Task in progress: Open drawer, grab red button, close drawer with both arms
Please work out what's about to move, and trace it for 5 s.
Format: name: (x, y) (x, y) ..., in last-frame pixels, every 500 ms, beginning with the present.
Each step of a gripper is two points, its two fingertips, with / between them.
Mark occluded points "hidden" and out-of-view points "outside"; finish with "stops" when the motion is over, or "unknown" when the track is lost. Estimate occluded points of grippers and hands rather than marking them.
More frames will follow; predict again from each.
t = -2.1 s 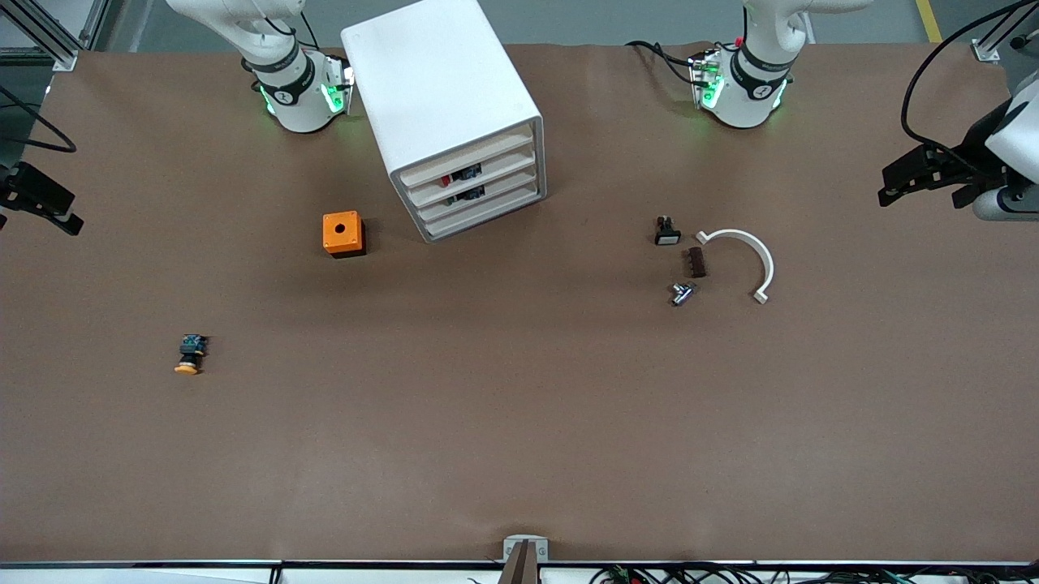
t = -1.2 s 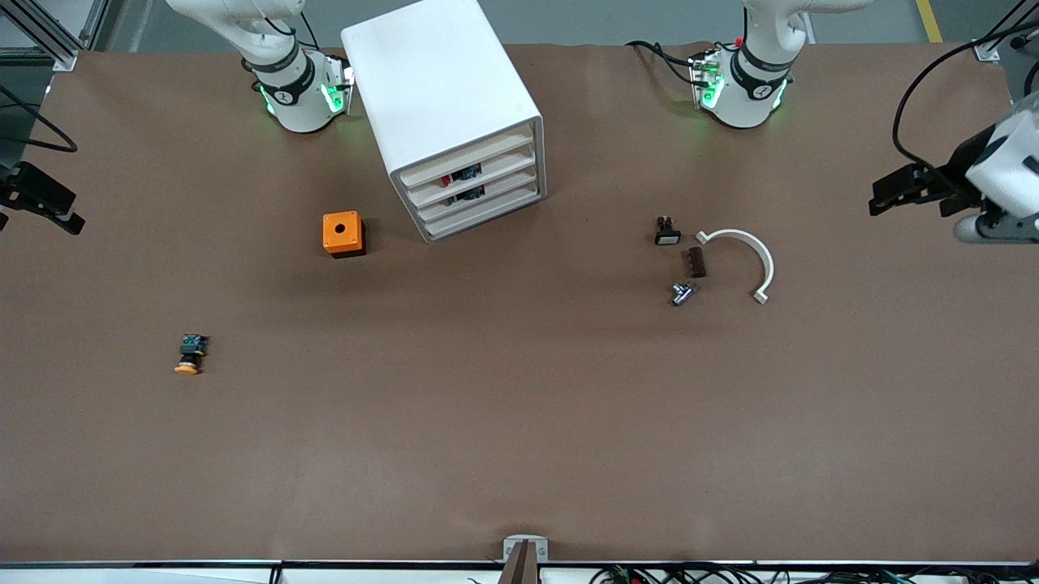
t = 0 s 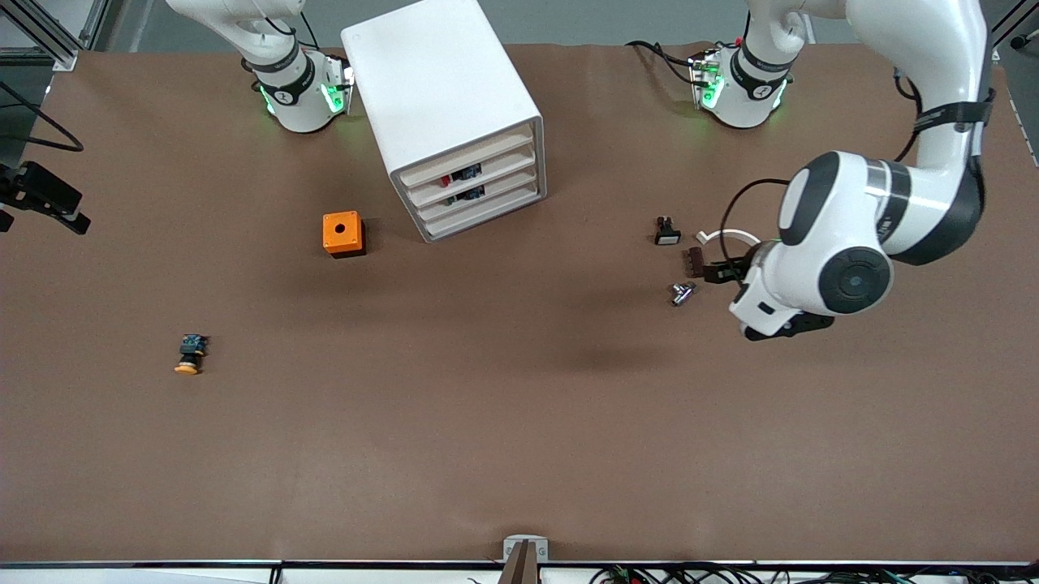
white drawer: (455, 141) (455, 141) (455, 141) (455, 141) (455, 141) (455, 141) (455, 141) (455, 141) (459, 150) (471, 176) (480, 194)
red push button: (461, 174) (461, 174) (461, 174) (461, 174) (461, 174) (461, 174) (461, 174) (461, 174) (465, 182) (479, 209) (487, 225)
robot's left gripper: (712, 267)/(764, 256) (634, 256)/(671, 224) (591, 268)/(606, 225) (560, 252)/(563, 217) (531, 219)/(530, 194) (513, 186)/(512, 165) (506, 162)/(505, 149) (504, 152)/(504, 146) (505, 154)/(505, 150) (522, 189)/(522, 185) (536, 208)/(536, 204)
robot's right gripper: (10, 226)/(83, 228) (11, 226)/(83, 228) (11, 226)/(83, 228) (11, 226)/(83, 228) (24, 222)/(93, 228) (100, 204)/(157, 224) (164, 192)/(210, 221) (216, 184)/(253, 221) (268, 185)/(303, 225) (318, 185)/(350, 225) (378, 185)/(409, 226)

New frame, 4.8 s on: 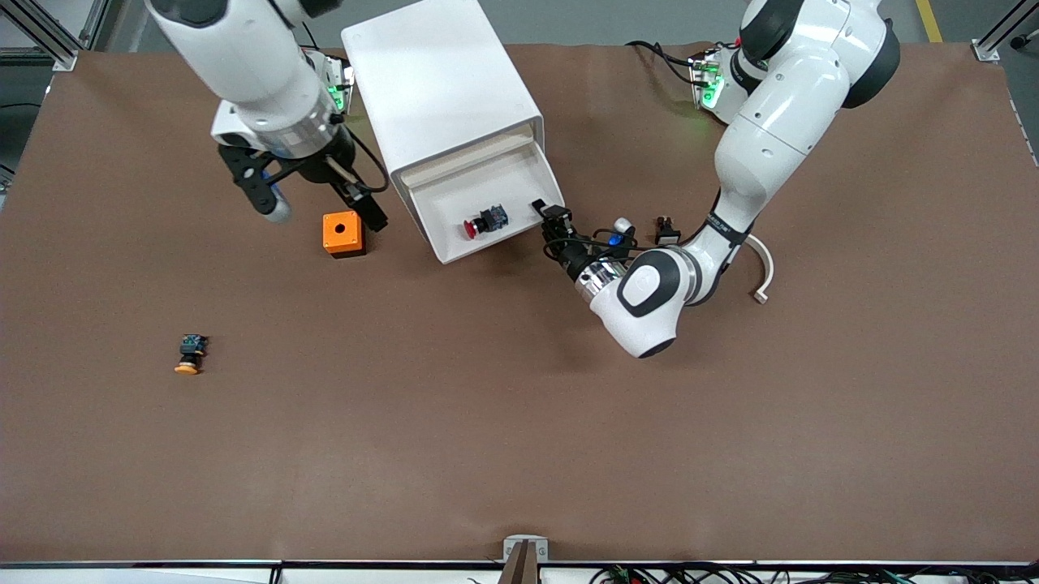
white drawer: (479, 191) (481, 196) (482, 198) (482, 198) (482, 198) (482, 198) (482, 198) (482, 198) (481, 195) (472, 180) (465, 166)
red push button: (485, 222) (488, 227) (489, 229) (489, 229) (489, 230) (482, 232) (442, 247) (369, 275) (300, 304) (248, 333) (209, 356)
robot's left gripper: (534, 205)/(534, 201) (536, 209)/(536, 205) (539, 214)/(539, 207) (543, 248)/(553, 214) (557, 272)/(579, 232) (569, 285)/(600, 248) (564, 312)/(599, 278) (546, 314)/(586, 288) (506, 280)/(549, 261) (484, 250)/(527, 236) (472, 226)/(514, 211)
robot's right gripper: (347, 185)/(379, 225) (416, 191)/(445, 231) (449, 206)/(475, 244) (466, 206)/(489, 241) (480, 214)/(499, 245) (479, 225)/(490, 240) (448, 229)/(462, 245) (365, 261)/(383, 276) (282, 295)/(303, 306) (228, 326)/(252, 331) (197, 356)/(220, 357)

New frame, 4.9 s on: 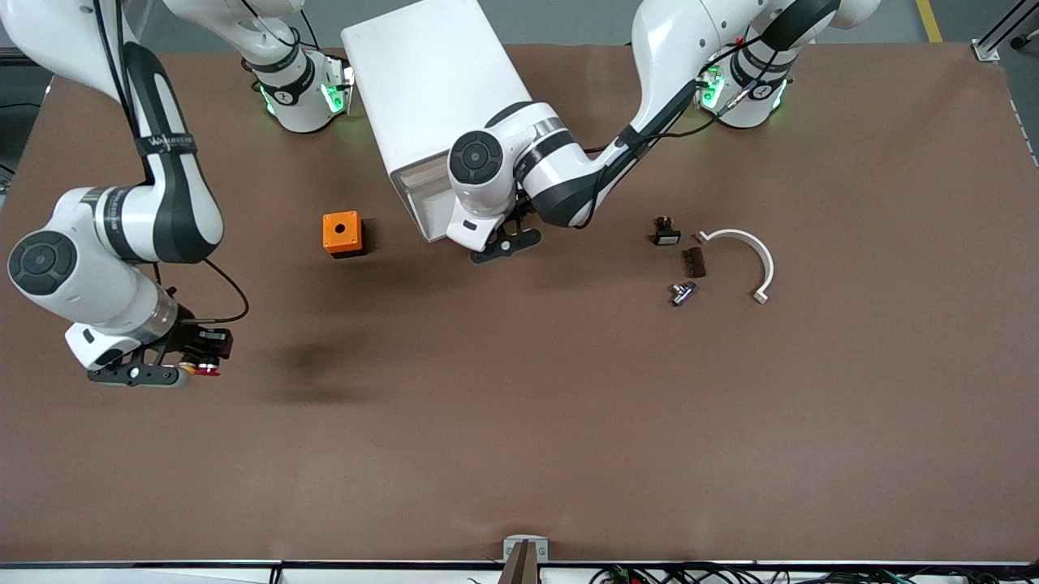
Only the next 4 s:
white drawer: (466, 169) (461, 155) (457, 145) stops
robot's left gripper: (475, 232)/(517, 217) (466, 212)/(506, 196) (455, 200)/(493, 181) (457, 211)/(495, 191) (512, 275)/(553, 248) (654, 249)/(707, 229) (769, 223)/(829, 213) (840, 198)/(903, 194) (852, 204)/(911, 201)
robot's right gripper: (200, 352)/(224, 353) (201, 363)/(223, 363) (209, 355)/(229, 355) (205, 351)/(225, 352) (214, 350)/(234, 351) (198, 350)/(240, 352) (170, 324)/(218, 327) (143, 289)/(196, 292) (79, 262)/(141, 265)

